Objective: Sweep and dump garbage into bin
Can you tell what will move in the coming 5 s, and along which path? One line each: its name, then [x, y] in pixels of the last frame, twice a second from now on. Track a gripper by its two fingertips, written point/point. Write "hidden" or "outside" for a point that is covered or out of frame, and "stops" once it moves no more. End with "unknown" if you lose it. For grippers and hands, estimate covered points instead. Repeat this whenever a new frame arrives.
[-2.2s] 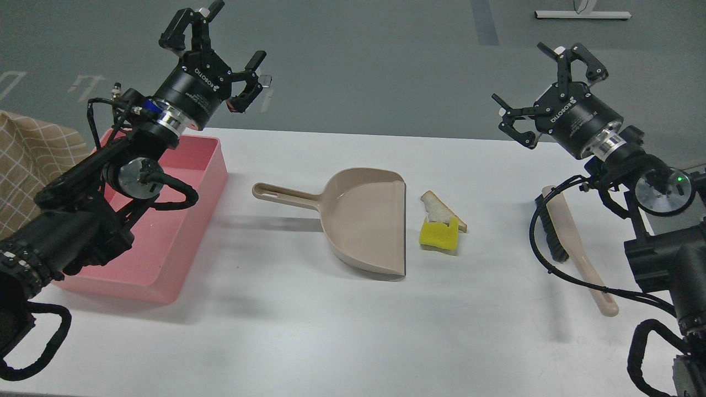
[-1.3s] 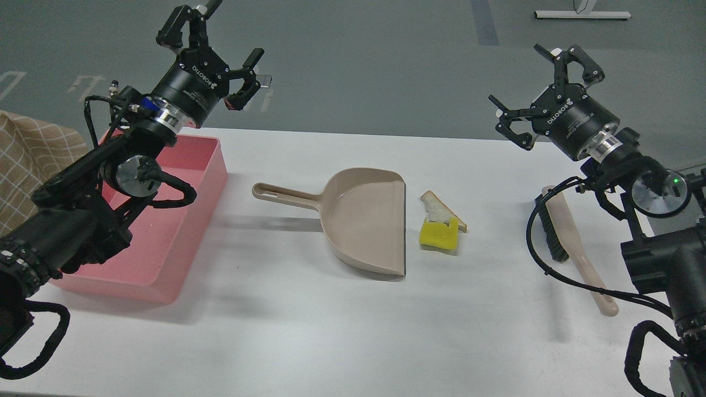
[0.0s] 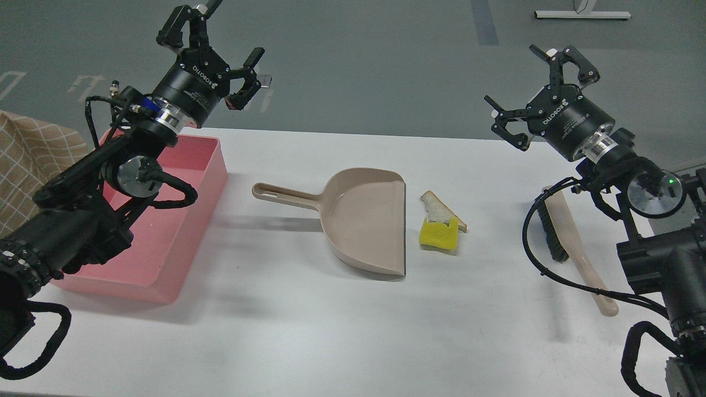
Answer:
robot's left gripper: [222, 0]/[262, 47] [228, 4]/[266, 51] [242, 5]/[277, 53] [250, 11]/[281, 60] [248, 46]/[268, 90] [276, 113]/[286, 148] [290, 164]/[293, 195] [292, 192]/[290, 220] [288, 191]/[283, 217] [287, 183]/[280, 209] [286, 179]/[277, 202]

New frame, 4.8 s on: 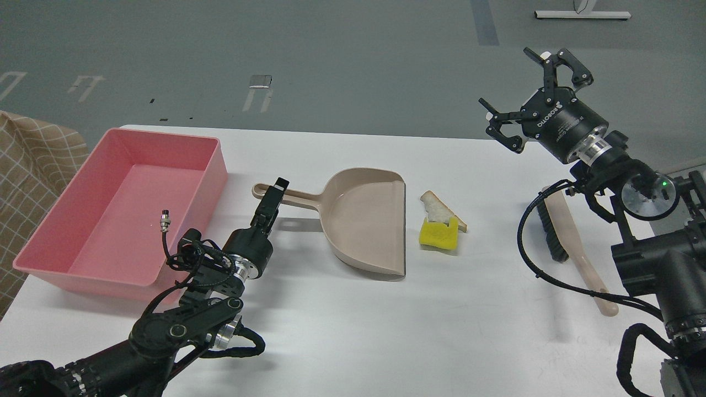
robot's left gripper: [286, 180]/[278, 205] [284, 177]/[277, 197] [287, 180]/[283, 191] [287, 182]/[287, 182] [298, 183]/[298, 183] [296, 181]/[296, 181] [297, 174]/[297, 174] stops
robot's right gripper: [527, 50]/[485, 95] [526, 50]/[484, 95] [527, 49]/[484, 94] [527, 49]/[484, 94] [528, 45]/[485, 91] [495, 64]/[463, 113] [477, 98]/[477, 146] [501, 91]/[511, 135] [514, 68]/[527, 114] [529, 98]/[548, 136] [538, 154]/[571, 178]

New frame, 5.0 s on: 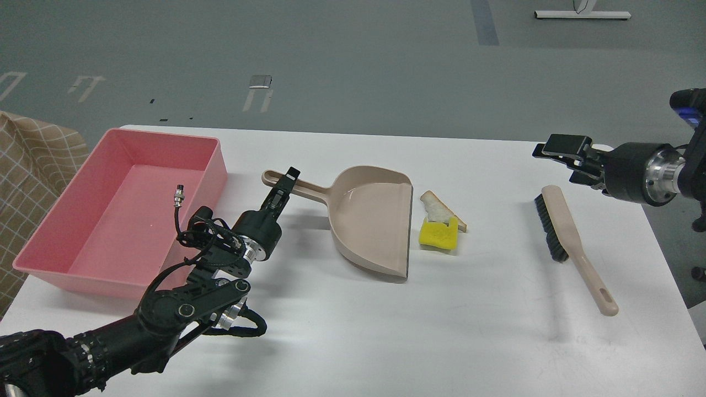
beige dustpan: [360, 215] [357, 215] [352, 214] [349, 213] [349, 213] [347, 213] [345, 213] [343, 213] [340, 212] stops
beige brush with black bristles: [570, 243] [570, 243] [570, 243] [570, 243] [570, 243] [570, 243] [570, 243] [573, 243] [550, 208] [529, 209] [508, 223]
robot's left gripper: [296, 173]/[296, 173] [292, 173]/[292, 173] [288, 171]/[288, 171] [285, 170]/[285, 170] [285, 170]/[285, 170] [281, 170]/[281, 170] [280, 170]/[280, 170] [280, 169]/[280, 169] [276, 168]/[276, 168] stops
robot's right gripper: [537, 152]/[570, 177] [547, 187]/[585, 206] [559, 215]/[599, 231] [574, 245]/[615, 260] [578, 264]/[618, 277] [572, 273]/[601, 281] [574, 276]/[592, 282] [582, 282]/[582, 282] [558, 243]/[558, 243] [540, 247]/[540, 247] [521, 267]/[521, 267]

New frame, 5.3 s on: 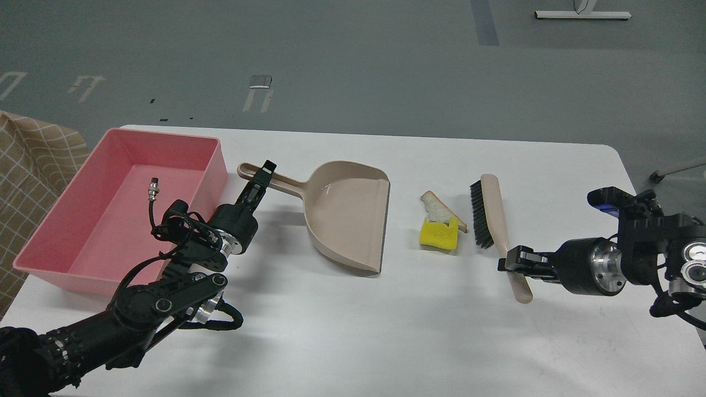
beige dustpan: [335, 211] [335, 211] [335, 210] [335, 210] [335, 210] [334, 209] [333, 203] [329, 190] [320, 169] [305, 143] [274, 123]
beige brush with black bristles: [495, 230] [465, 233] [427, 232] [379, 224] [354, 202] [355, 178] [379, 145] [439, 115] [492, 102] [520, 107] [530, 117]
yellow sponge: [439, 234] [426, 229] [391, 219] [345, 213] [328, 214] [336, 218] [338, 211] [336, 198] [328, 178] [313, 152] [282, 132]
piece of bread: [442, 211] [432, 209] [403, 204] [358, 198] [337, 196] [341, 198] [341, 193] [339, 181] [329, 161] [313, 135] [281, 115]
robot's left gripper: [272, 166]/[272, 166] [272, 166]/[272, 166] [271, 166]/[271, 166] [272, 166]/[272, 166] [271, 166]/[271, 166] [271, 165]/[271, 165] [275, 159]/[275, 159] [261, 152]/[261, 152] [249, 132]/[249, 132] [232, 113]/[232, 113] [191, 95]/[191, 95]
robot's right gripper: [504, 268]/[504, 268] [475, 274]/[475, 274] [435, 272]/[435, 272] [380, 270]/[380, 270] [349, 238]/[349, 238] [352, 228]/[352, 228] [367, 191]/[367, 191] [441, 153]/[441, 153] [486, 145]/[486, 145] [509, 146]/[509, 146] [514, 157]/[514, 157]

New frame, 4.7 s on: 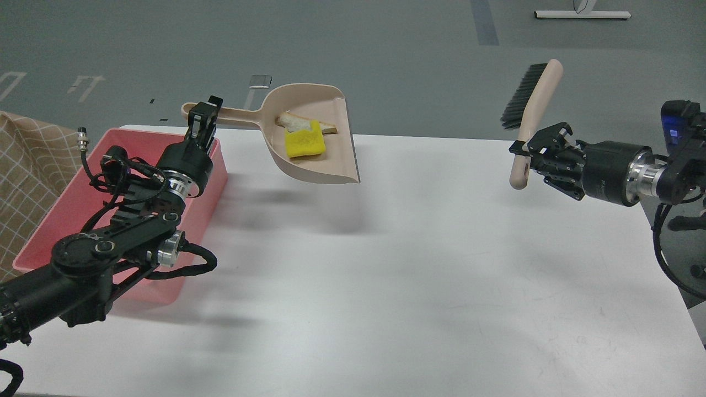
beige dustpan: [297, 131] [256, 118] [213, 109] [174, 103] [144, 111] [116, 124] [87, 141] [63, 157] [65, 154] [70, 142] [69, 118]
beige brush with black bristles: [531, 114] [530, 120] [529, 125] [528, 128] [526, 133] [525, 135] [524, 136] stops
yellow sponge: [304, 140] [265, 126] [225, 120] [192, 120] [171, 130] [149, 141] [125, 157] [105, 172] [108, 171] [155, 199] [172, 219]
piece of bread: [304, 124] [263, 109] [222, 102] [187, 98] [157, 107] [129, 120] [99, 136] [74, 152] [76, 146] [141, 169] [167, 200]
robot's left gripper: [219, 102]/[219, 102] [172, 85]/[172, 85] [121, 73]/[121, 73] [72, 55]/[72, 55] [36, 56]/[36, 56] [8, 79]/[8, 79] outside outside outside outside outside
robot's right gripper: [515, 152]/[515, 152] [514, 158]/[514, 158] [514, 161]/[514, 161] [512, 164]/[512, 164] [512, 170]/[512, 170] [512, 171]/[512, 171] [510, 172]/[510, 172] stops

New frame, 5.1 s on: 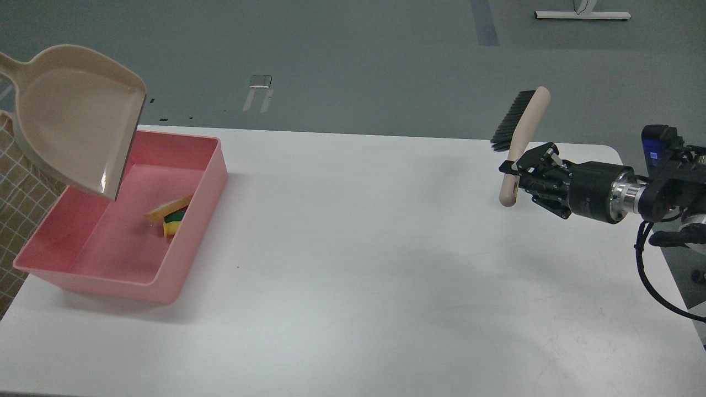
beige dustpan: [68, 111] [125, 89] [194, 96] [283, 128] [327, 162] [341, 186] [347, 199] [354, 210] [356, 217] stops
beige brush with black bristles: [520, 136] [520, 136] [520, 136] [521, 140] [519, 144] [510, 166] [509, 189] [512, 189] [512, 195] [509, 207] [504, 210]
robot's left gripper: outside [9, 6]/[9, 6] [89, 29]/[89, 29] [191, 75]/[191, 75] [254, 124]/[254, 124] [265, 141]/[265, 141] [275, 152]/[275, 152] [283, 168]/[283, 168] [288, 175]/[288, 175] stops
robot's right gripper: [505, 171]/[505, 171] [504, 171]/[504, 171] [504, 171]/[504, 171] [505, 175]/[505, 175] [506, 178]/[506, 178] [497, 204]/[497, 204] [502, 229]/[502, 229] [509, 234]/[509, 234] [510, 240]/[510, 240] [506, 245]/[507, 246] [499, 246]/[505, 250]

